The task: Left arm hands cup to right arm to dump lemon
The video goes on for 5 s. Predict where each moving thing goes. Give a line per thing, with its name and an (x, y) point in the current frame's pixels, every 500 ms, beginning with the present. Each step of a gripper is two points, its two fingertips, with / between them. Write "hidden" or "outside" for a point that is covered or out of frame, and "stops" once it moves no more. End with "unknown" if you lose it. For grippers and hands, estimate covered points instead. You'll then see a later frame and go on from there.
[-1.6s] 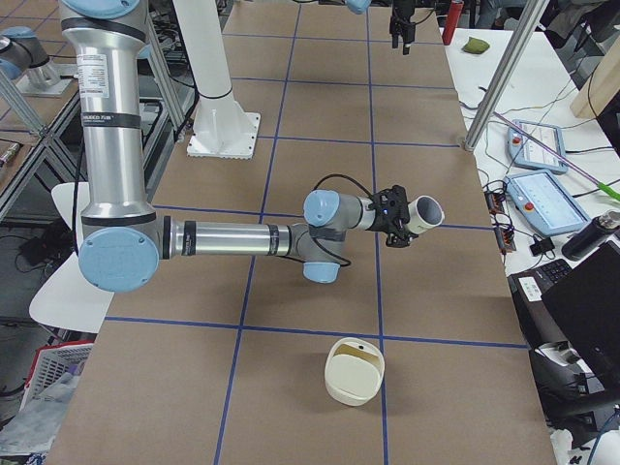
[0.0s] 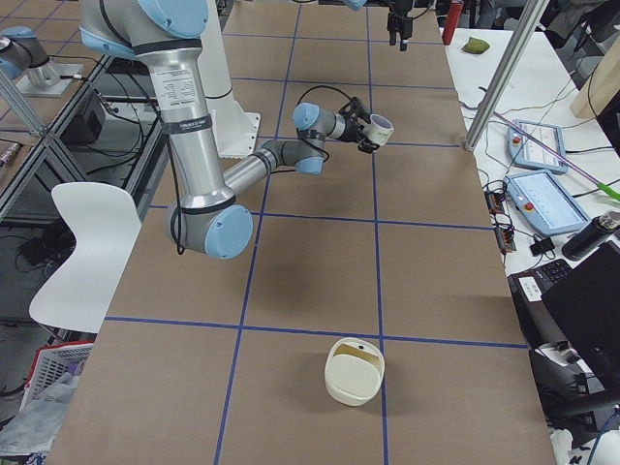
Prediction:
white mug: (378, 131) (370, 123) (362, 114) (356, 107) stops
robot's left gripper: (393, 48)/(402, 53) (387, 50)/(396, 55) (374, 63)/(382, 69) (365, 72)/(371, 78) (359, 78)/(364, 84) (355, 84)/(359, 89) (352, 89)/(354, 92) (352, 90)/(353, 93) stops
robot's right gripper: (368, 132)/(378, 147) (355, 128)/(367, 138) (349, 118)/(362, 126) (347, 110)/(360, 120) (347, 109)/(360, 118) stops

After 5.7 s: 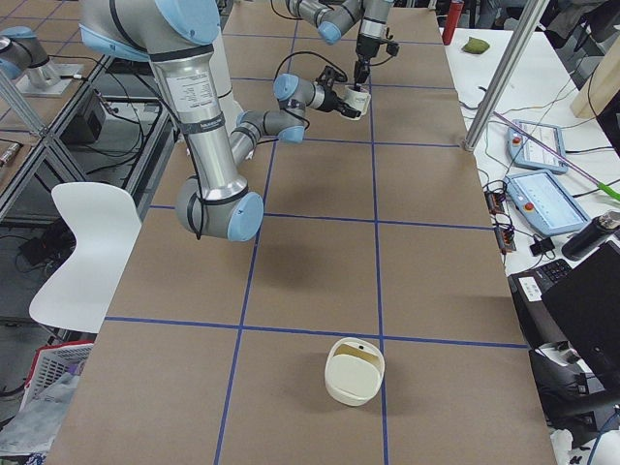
white mug: (356, 103) (357, 103) (358, 103) (362, 99) (372, 88) (384, 71) (396, 54) (401, 35) (381, 31) (359, 28) (350, 34)
robot's left gripper: (355, 94)/(355, 95) (355, 95)/(355, 95) (355, 94)/(356, 94) (360, 90)/(360, 91) (366, 85)/(367, 85) (382, 70)/(382, 70) (393, 46)/(394, 46) (399, 26)/(399, 27) (388, 21)/(388, 22) (358, 16)/(358, 17) (347, 26)/(347, 26)
robot's right gripper: (347, 105)/(360, 115) (346, 105)/(360, 116) (346, 104)/(360, 116) (346, 105)/(360, 117) (346, 106)/(360, 117) (353, 111)/(366, 122) (381, 135)/(396, 146) (396, 172)/(411, 187) (398, 204)/(412, 225) (389, 232)/(403, 258) (382, 242)/(394, 270)

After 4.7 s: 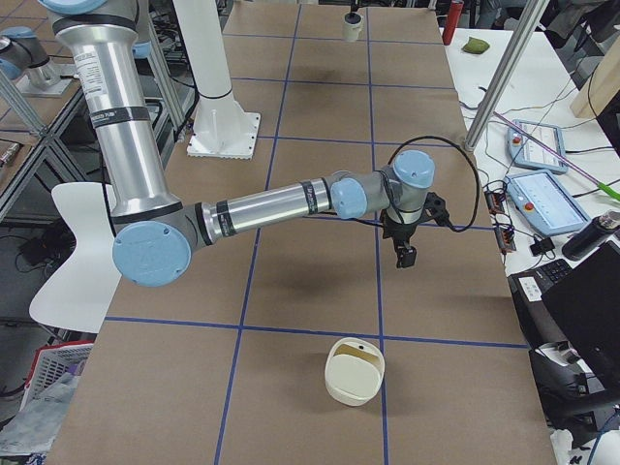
white mug: (352, 27) (349, 37) (346, 46) (344, 49) stops
robot's left gripper: (352, 18)/(352, 19) (347, 30)/(347, 30) (346, 38)/(346, 39) (343, 41)/(343, 41) (343, 39)/(343, 43) (344, 31)/(345, 40) (353, 8)/(354, 17) outside/(358, 9) outside stops
robot's right gripper: (386, 239)/(400, 266) (380, 241)/(392, 270) (380, 240)/(391, 269) (380, 240)/(391, 268) (381, 240)/(392, 268) (382, 241)/(393, 269) (385, 246)/(396, 276) (379, 274)/(388, 305) (351, 295)/(354, 331) (335, 303)/(335, 339) (329, 304)/(328, 340)

